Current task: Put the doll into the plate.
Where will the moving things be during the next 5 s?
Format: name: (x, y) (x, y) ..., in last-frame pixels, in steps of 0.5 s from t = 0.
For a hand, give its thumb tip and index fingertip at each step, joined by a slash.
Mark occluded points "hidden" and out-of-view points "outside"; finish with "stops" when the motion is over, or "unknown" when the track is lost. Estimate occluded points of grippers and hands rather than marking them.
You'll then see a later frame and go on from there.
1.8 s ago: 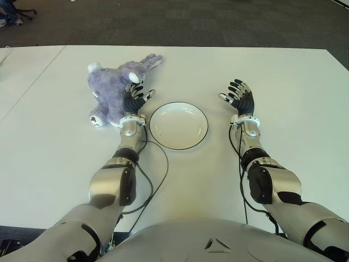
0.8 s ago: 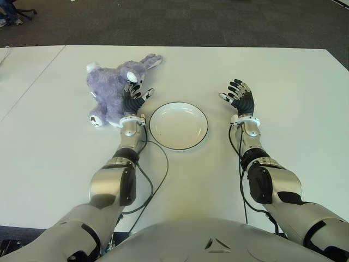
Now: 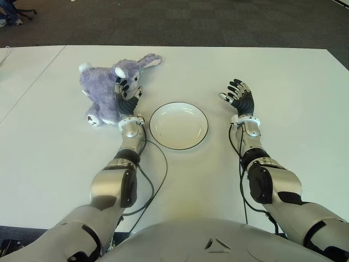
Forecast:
white plate with dark rim: (179, 126) (181, 126) (181, 126) (185, 125) (190, 123) (193, 121) stops
left robot hand: (141, 87)/(119, 79) (128, 90)/(110, 79) (128, 90)/(110, 79) (136, 85)/(109, 80) (133, 87)/(113, 75) (146, 82)/(121, 72) (151, 80)/(120, 71) (152, 79)/(117, 70) (140, 77)/(102, 67) (125, 75)/(85, 64) (117, 75)/(78, 64)

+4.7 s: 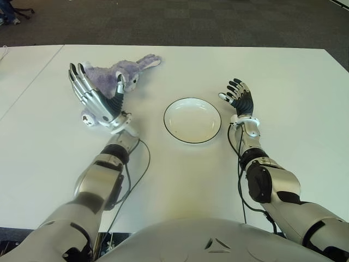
left robot hand: (120, 75)/(80, 64) (115, 76)/(77, 63) (117, 76)/(81, 62) (107, 57)/(71, 36) (109, 46)/(74, 15) (110, 43)/(79, 12) (114, 48)/(88, 15) (110, 54)/(88, 21) (110, 65)/(94, 35) (112, 77)/(102, 50) (115, 88)/(109, 63)

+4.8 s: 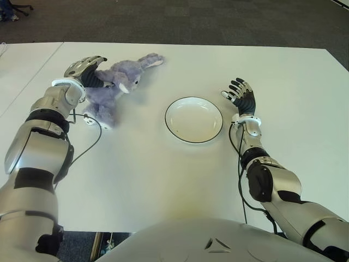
purple plush rabbit: (114, 88) (117, 90) (122, 94) (128, 98) (134, 103) (135, 94) (135, 93) (133, 91) (142, 76) (151, 60) (160, 51)
left robot hand: (113, 85)/(106, 59) (118, 92)/(112, 69) (122, 97)/(119, 75) (125, 100)/(125, 79) (129, 104)/(131, 83) (130, 98)/(130, 77) (129, 95)/(128, 76) (127, 91)/(125, 73) (131, 78)/(131, 56) (135, 65)/(137, 39) (142, 57)/(145, 28)

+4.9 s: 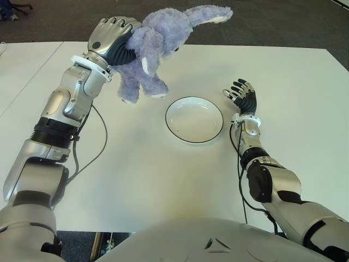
purple plush rabbit: (158, 48) (172, 61) (186, 75) (200, 88) (205, 96) (209, 99) (209, 102) (203, 106) (200, 108) (197, 110) (194, 111)
white plate with dark rim: (194, 120) (194, 120) (194, 120) (194, 120) (194, 120) (195, 120) (195, 120) (190, 122) (187, 124) (184, 125) (183, 126)
left robot hand: (139, 55)/(142, 26) (154, 66)/(158, 39) (170, 77)/(175, 52) (185, 88)/(191, 65) (192, 95)/(199, 74) (195, 100)/(201, 81) (195, 104)/(200, 86) (190, 109)/(195, 91) (187, 111)/(192, 92) (186, 113)/(190, 93) (185, 115)/(189, 90)

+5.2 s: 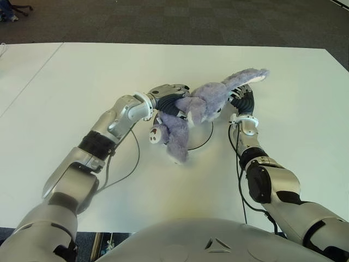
purple plush rabbit: (193, 111) (180, 110) (177, 112) stops
white plate with dark rim: (183, 127) (174, 128) (170, 130) stops
left robot hand: (185, 116)/(189, 88) (178, 110)/(180, 85) (168, 98)/(176, 76) (160, 80)/(171, 52) (148, 57)/(156, 33) (140, 56)/(139, 36) (133, 61)/(122, 44) (125, 65)/(105, 52) (133, 73)/(116, 62) (141, 81)/(126, 72) (145, 86)/(133, 78)

